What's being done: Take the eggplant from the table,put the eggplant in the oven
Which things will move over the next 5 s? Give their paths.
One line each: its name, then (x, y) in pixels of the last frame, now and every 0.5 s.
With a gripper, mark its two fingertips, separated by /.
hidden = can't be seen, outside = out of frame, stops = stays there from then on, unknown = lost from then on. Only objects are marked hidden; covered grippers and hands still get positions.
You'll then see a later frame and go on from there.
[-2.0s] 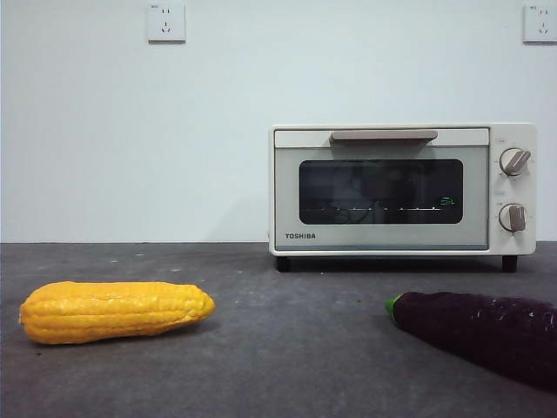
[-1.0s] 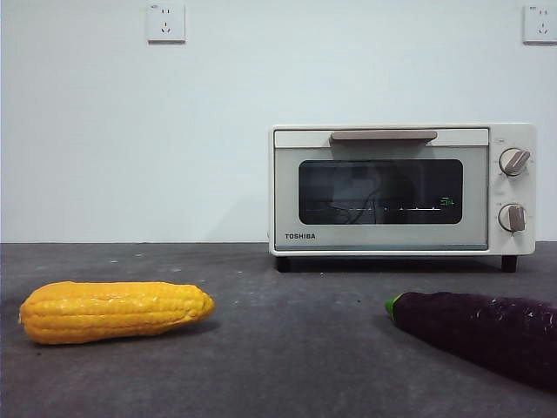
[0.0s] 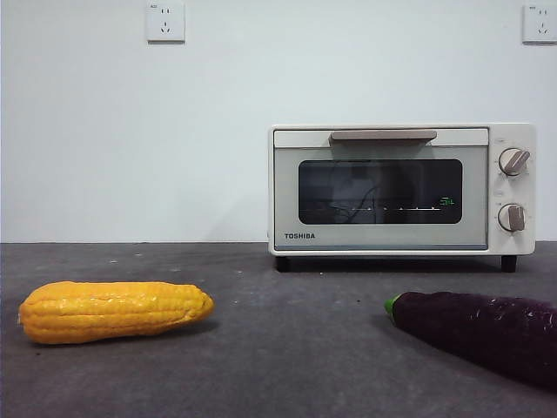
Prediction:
left gripper: outside outside outside outside (291, 17)/(292, 12) (319, 55)/(322, 51) (345, 82)/(348, 78) (352, 106)/(354, 102) (355, 130)/(357, 126) (363, 131)/(365, 127) (398, 135)/(401, 131)

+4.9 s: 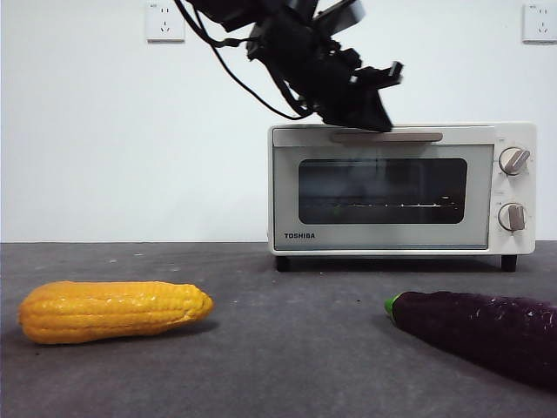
oven door with glass window: (383, 188) (389, 191) (402, 234) (410, 255) stops
left gripper: (390, 132)/(393, 128) (430, 147)/(432, 142) (468, 168)/(470, 163) (463, 176)/(466, 171) outside outside outside outside outside outside outside

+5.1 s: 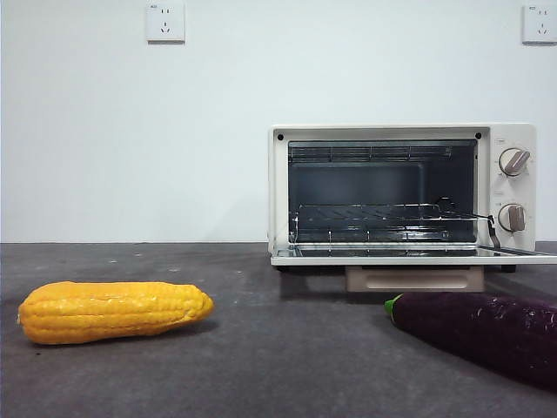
purple eggplant: (493, 335) (493, 335) (493, 335) (491, 332) (475, 285) (427, 163) (390, 167) (410, 175) (419, 192) (406, 198) (409, 199)
right gripper: outside (537, 173)/(555, 168) (519, 332)/(555, 318) (540, 379)/(555, 358) (517, 325)/(552, 312) (440, 180)/(506, 183) (384, 176)/(426, 183) (396, 180)/(430, 190) (401, 199)/(432, 208) (389, 197)/(429, 205) (390, 166)/(431, 191)

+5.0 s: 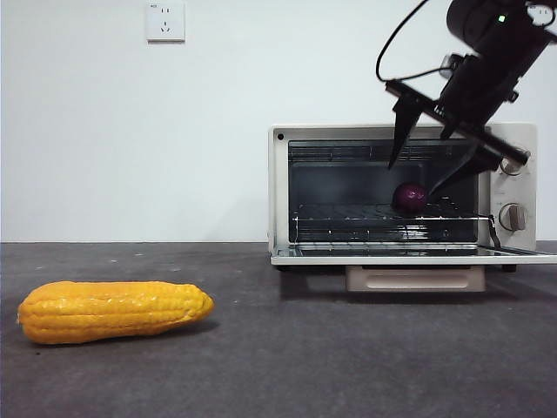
oven door with glass window: (411, 258) (411, 258) (411, 258) (411, 258) (411, 258) (411, 258) (411, 258) (411, 258) (411, 258) (410, 253) (404, 227)
left gripper: outside outside outside outside outside (166, 69)/(170, 63) (199, 206)/(203, 200) (239, 263)/(242, 258) (266, 288)/(270, 283) (277, 275)/(280, 269) (285, 243)/(287, 237)
right gripper: (389, 169)/(429, 194) (418, 89)/(465, 115) outside outside outside outside outside outside outside outside outside

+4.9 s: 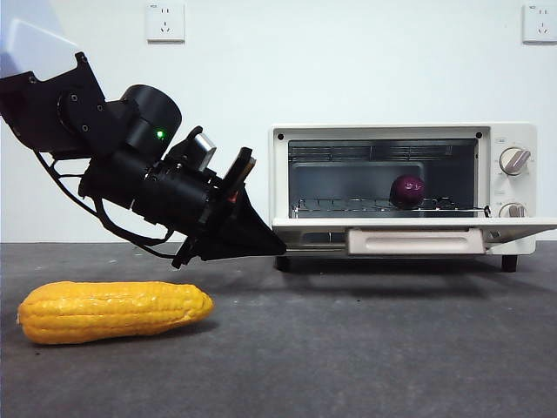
purple eggplant: (406, 192) (398, 187) (391, 191) stops
oven door with glass window: (406, 234) (393, 201) (381, 189) stops
left gripper: (284, 253)/(286, 248) (288, 200)/(290, 196) (285, 148)/(286, 144) (272, 80)/(274, 75) outside outside outside outside outside outside outside

